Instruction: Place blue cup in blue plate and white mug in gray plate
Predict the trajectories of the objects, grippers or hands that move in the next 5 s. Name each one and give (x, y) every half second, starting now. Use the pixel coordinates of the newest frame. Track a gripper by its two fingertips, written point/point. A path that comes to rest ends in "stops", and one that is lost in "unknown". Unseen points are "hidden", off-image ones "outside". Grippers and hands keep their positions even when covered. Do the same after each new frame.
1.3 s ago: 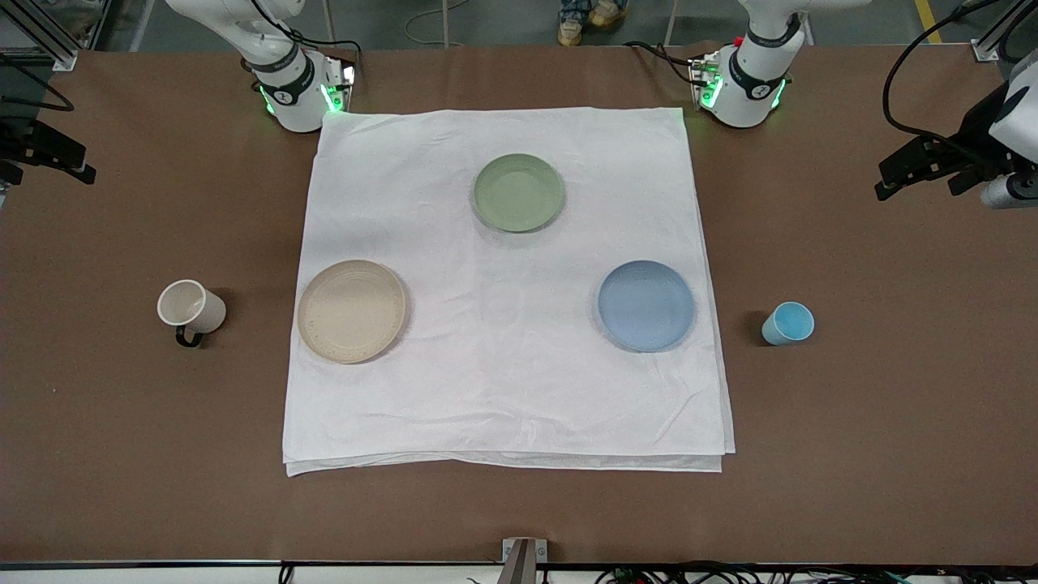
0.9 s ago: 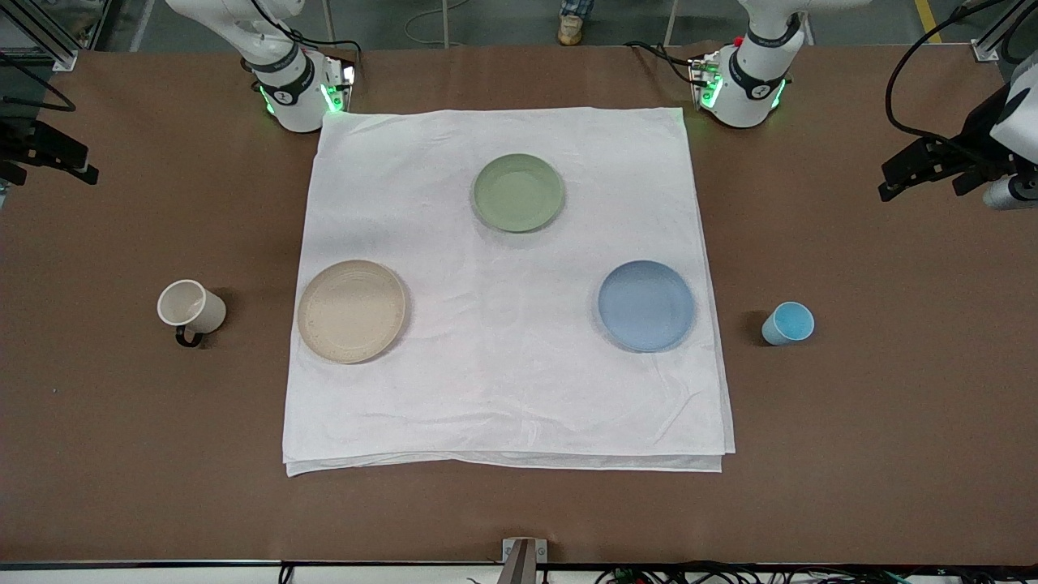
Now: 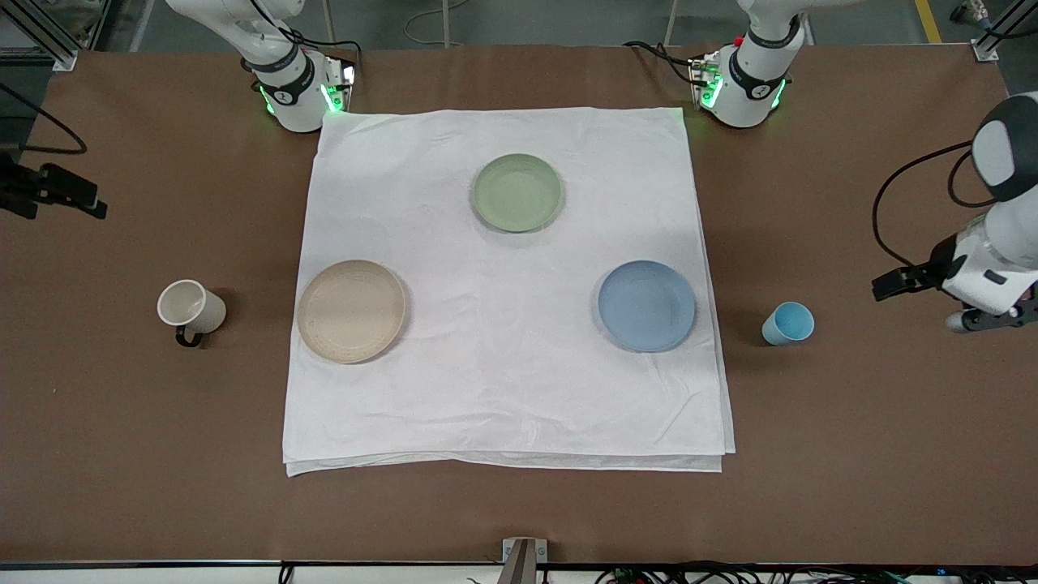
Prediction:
blue cup: (788, 323) (788, 323) (788, 323) (755, 317) (701, 306) (657, 300) stops
white mug with black handle: (191, 310) (191, 310) (191, 310) (192, 309) (194, 308) (195, 306) (218, 307) (290, 305) (325, 303) (336, 303) (344, 303)
robot's left gripper: (878, 295)/(934, 285) (814, 319)/(856, 312) (798, 321)/(820, 317) (790, 327)/(792, 326) (711, 307)/(712, 306) (665, 295)/(667, 294) (681, 316)/(711, 304) (838, 325)/(900, 310) (900, 263)/(973, 252) (911, 216)/(983, 209) (901, 196)/(971, 190)
robot's right gripper: (37, 212)/(101, 212) (59, 304)/(113, 309) (130, 341)/(175, 347) (161, 338)/(199, 344) (176, 332)/(202, 336) (183, 329)/(196, 331) (194, 332)/(202, 334) (286, 328)/(293, 331) (334, 323)/(342, 325) (317, 322)/(341, 330) (228, 323)/(275, 331)

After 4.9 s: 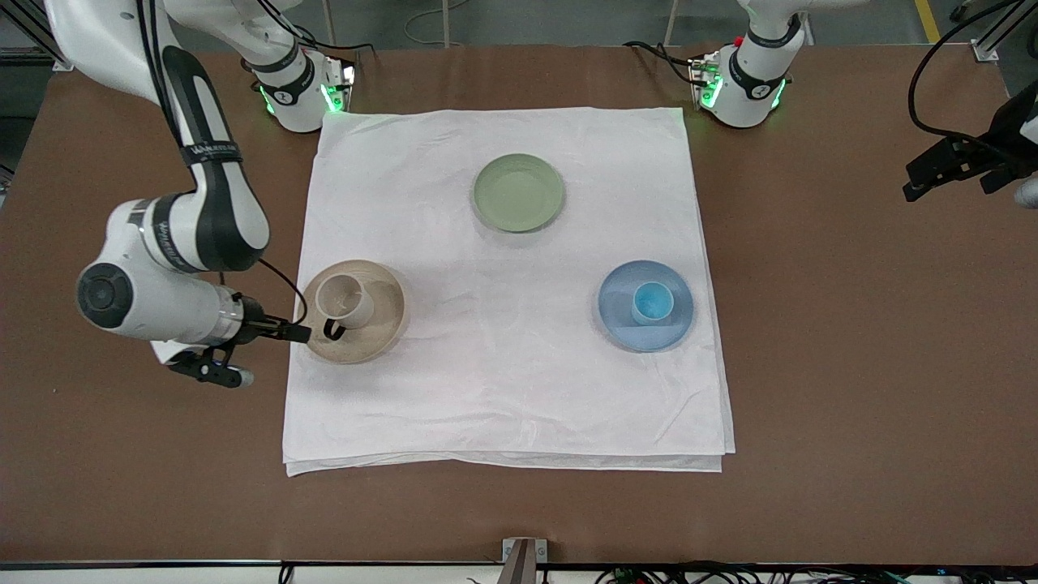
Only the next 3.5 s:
robot's right gripper: (268, 322)/(310, 333) (129, 313)/(179, 316) (68, 303)/(123, 306) (57, 282)/(115, 284) (60, 250)/(120, 250) (55, 196)/(116, 195) (44, 188)/(108, 186) (48, 191)/(115, 188)

